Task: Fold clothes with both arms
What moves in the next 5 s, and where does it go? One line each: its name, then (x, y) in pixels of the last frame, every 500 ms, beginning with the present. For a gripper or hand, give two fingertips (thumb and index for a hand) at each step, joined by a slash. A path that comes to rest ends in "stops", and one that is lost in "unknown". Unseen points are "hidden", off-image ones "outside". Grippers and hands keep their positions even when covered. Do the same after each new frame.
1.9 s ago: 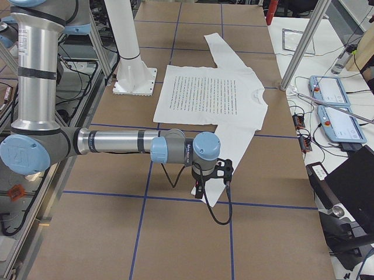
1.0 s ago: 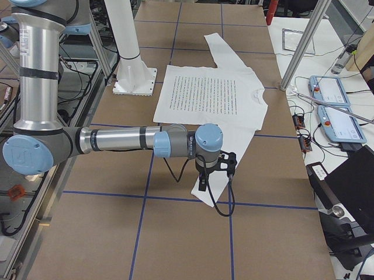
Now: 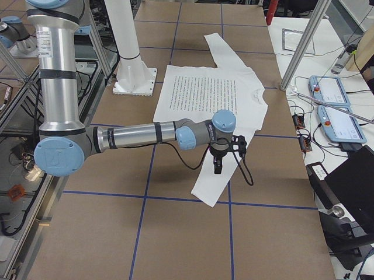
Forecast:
white long-sleeved printed shirt: (215, 103) (215, 103) (215, 103) (215, 103) (215, 103) (215, 103) (215, 103) (215, 102) (215, 99) (215, 96) (214, 93)
robot's right gripper: (216, 153)/(217, 171) (212, 176)/(212, 194) (213, 187)/(213, 206) (208, 190)/(209, 208) (207, 191)/(208, 207) (207, 192)/(207, 204) (210, 193)/(210, 194) (215, 179)/(215, 179) (225, 140)/(225, 140) (234, 93)/(234, 93) (243, 53)/(243, 53)

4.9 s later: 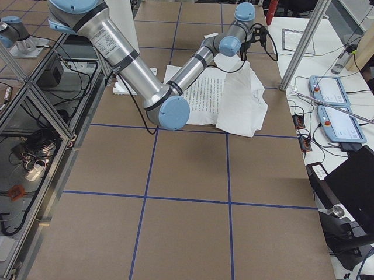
robot's left gripper: outside outside outside outside outside outside/(222, 1) (218, 7)/(218, 12) (214, 20)/(215, 24) (213, 26)/(214, 32) (212, 28)/(213, 34) (211, 30)/(211, 36)
robot's right gripper: (242, 61)/(242, 61) (234, 40)/(234, 40) (232, 51)/(232, 51) (229, 55)/(229, 55) (226, 51)/(227, 58) (230, 54)/(232, 64) (235, 69)/(237, 79) (241, 83)/(242, 94) (241, 85)/(242, 96) (240, 84)/(241, 95) (239, 83)/(240, 95)

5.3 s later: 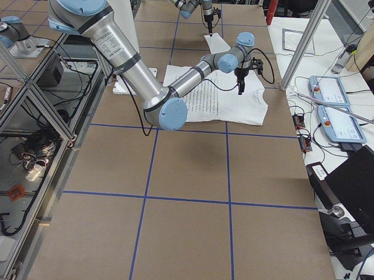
robot's left gripper: (211, 31)/(211, 37) (211, 33)/(211, 37) (211, 34)/(211, 37) (210, 36)/(210, 36) (210, 36)/(210, 36) (218, 39)/(218, 40) (224, 39)/(224, 40) (215, 47)/(215, 47) (214, 66)/(214, 66) (217, 82)/(217, 82) (213, 89)/(213, 89)
robot's right gripper: (238, 83)/(240, 94) (238, 83)/(240, 94) (239, 83)/(240, 94) (239, 84)/(240, 95) (239, 89)/(240, 100) (230, 100)/(230, 112) (218, 114)/(218, 127) (210, 124)/(210, 137) stops

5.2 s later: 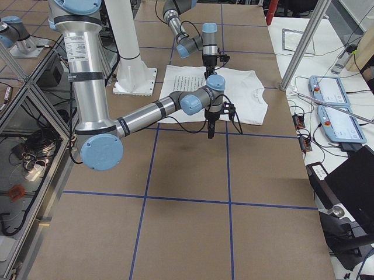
robot's left gripper: (211, 90)/(211, 90) (205, 94)/(205, 94) (202, 95)/(202, 96) (197, 87)/(200, 88) (193, 74)/(195, 76) (187, 57)/(188, 61) (186, 50)/(186, 54) stops
robot's right gripper: (210, 125)/(210, 138) (210, 124)/(210, 137) (210, 123)/(209, 136) (211, 119)/(211, 132) (203, 111)/(202, 124) (182, 110)/(179, 122) (165, 112)/(162, 123) (160, 114)/(157, 125) stops

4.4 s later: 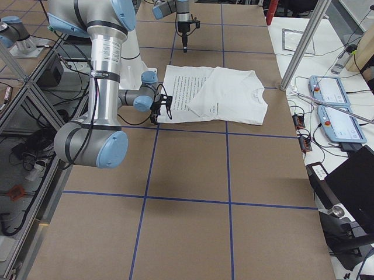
robot's left gripper: (186, 50)/(186, 53) (186, 50)/(186, 53) (186, 50)/(186, 53) (186, 51)/(186, 54) (181, 53)/(181, 57) (170, 58)/(170, 64) (169, 62)/(170, 68) (170, 64)/(170, 69) stops
robot's right gripper: (159, 116)/(156, 124) (159, 116)/(157, 123) (158, 117)/(157, 121) (158, 119)/(158, 119) (160, 115)/(160, 115) (162, 113)/(162, 113) stops

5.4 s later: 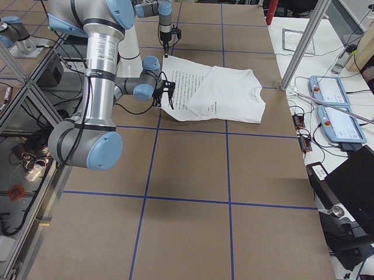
white long-sleeved printed shirt: (210, 92) (204, 89) (198, 86) (201, 87) (206, 88) (210, 87) (212, 87) (215, 87) (218, 87) stops
human hand: outside outside outside outside outside outside (358, 149)/(354, 146) (353, 153)/(350, 151) (350, 156)/(347, 154) outside outside
robot's left gripper: (166, 57)/(166, 58) (158, 48)/(158, 48) (152, 46)/(152, 46) (162, 45)/(162, 45) (179, 42)/(179, 42) (196, 39)/(196, 40) (207, 44)/(207, 44) (220, 48)/(220, 48) (228, 51)/(228, 51) (231, 52)/(231, 53) (232, 52)/(233, 53)
robot's right gripper: (159, 106)/(159, 106) (146, 98)/(146, 99) (146, 96)/(146, 96) (159, 94)/(159, 95) (179, 93)/(179, 93) (200, 91)/(200, 92) (217, 91)/(217, 92) (227, 95)/(227, 95) (231, 99)/(231, 100) (234, 102)/(234, 103) (236, 103)/(236, 103)

